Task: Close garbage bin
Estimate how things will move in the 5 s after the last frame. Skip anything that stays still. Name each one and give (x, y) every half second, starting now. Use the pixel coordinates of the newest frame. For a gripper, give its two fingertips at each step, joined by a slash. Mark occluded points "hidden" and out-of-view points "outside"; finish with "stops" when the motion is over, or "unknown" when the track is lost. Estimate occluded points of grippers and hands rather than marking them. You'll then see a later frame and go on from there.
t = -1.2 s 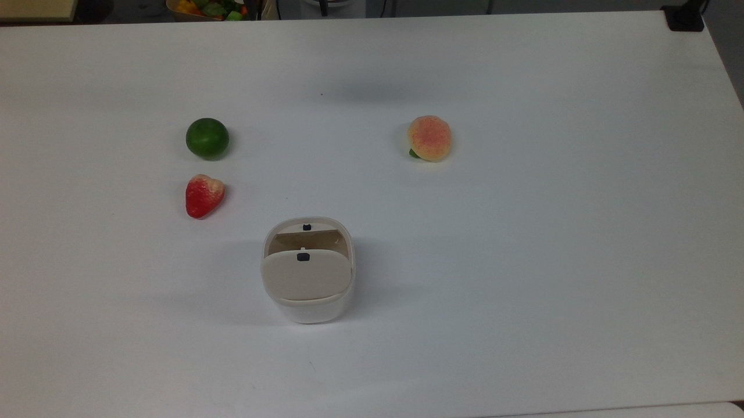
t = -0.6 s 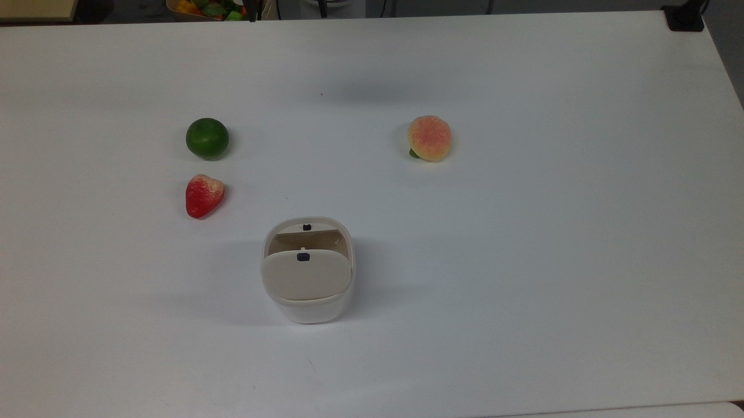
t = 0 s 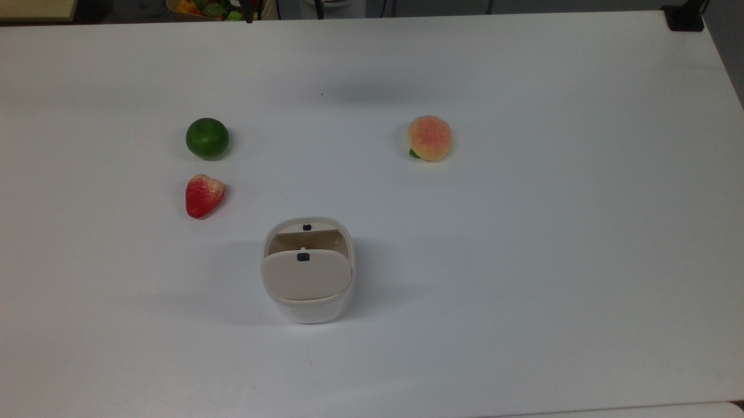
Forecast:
gripper: (254, 20)/(318, 16) (249, 22)/(313, 19) (263, 31)/(302, 29) (287, 33)/(288, 33) (286, 78)/(287, 78) (268, 124)/(269, 124) (251, 183)/(251, 183) (274, 246)/(275, 246) (297, 270)/(298, 270) (298, 271)/(298, 271) (294, 250)/(295, 250)

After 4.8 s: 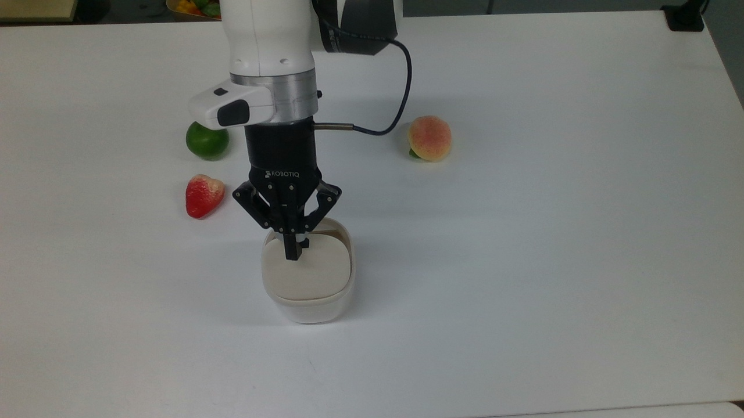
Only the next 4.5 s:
gripper: (295, 258)/(296, 258) (295, 244)/(295, 244) (302, 235)/(302, 235) (304, 234)/(304, 234) (305, 234)/(305, 234) (305, 233)/(306, 233) (302, 232)/(303, 232) (276, 178)/(291, 178) (241, 46)/(308, 44) outside

